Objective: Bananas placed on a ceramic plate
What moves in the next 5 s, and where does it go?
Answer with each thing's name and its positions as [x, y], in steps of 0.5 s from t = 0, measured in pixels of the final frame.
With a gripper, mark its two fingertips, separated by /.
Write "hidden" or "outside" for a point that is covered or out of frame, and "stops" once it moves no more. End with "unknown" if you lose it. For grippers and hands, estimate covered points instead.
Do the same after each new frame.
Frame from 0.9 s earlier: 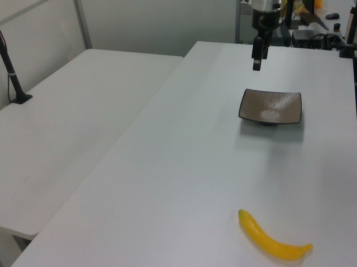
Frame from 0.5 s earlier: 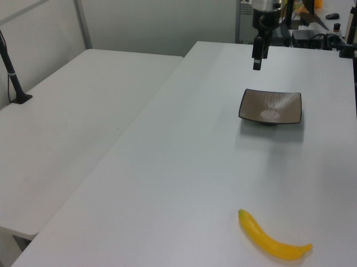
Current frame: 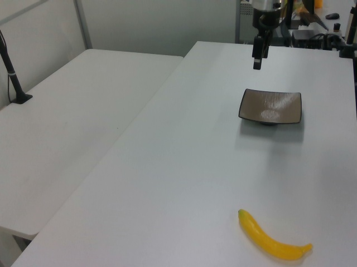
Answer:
yellow banana: [271, 243] [271, 243] [271, 243] [271, 243] [271, 243] [271, 243] [271, 243] [265, 240] [264, 225] [265, 183] [263, 138]
gripper: [264, 59]/[257, 69] [263, 63]/[256, 74] [262, 73]/[253, 83] [266, 100]/[253, 112] [257, 148]/[243, 162] [260, 196]/[247, 214] [268, 220]/[258, 241] [268, 239]/[262, 253] [265, 234]/[263, 242] [271, 192]/[272, 199] [269, 139]/[271, 146]

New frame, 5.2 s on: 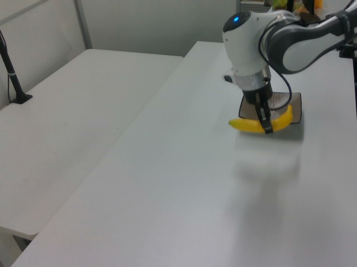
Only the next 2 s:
yellow banana: [262, 124] [265, 97] [271, 99] [271, 111] [271, 111]
gripper: [268, 127]/[270, 133] [270, 99]/[270, 104] [276, 86]/[277, 96] [271, 76]/[266, 93] [252, 63]/[240, 74]

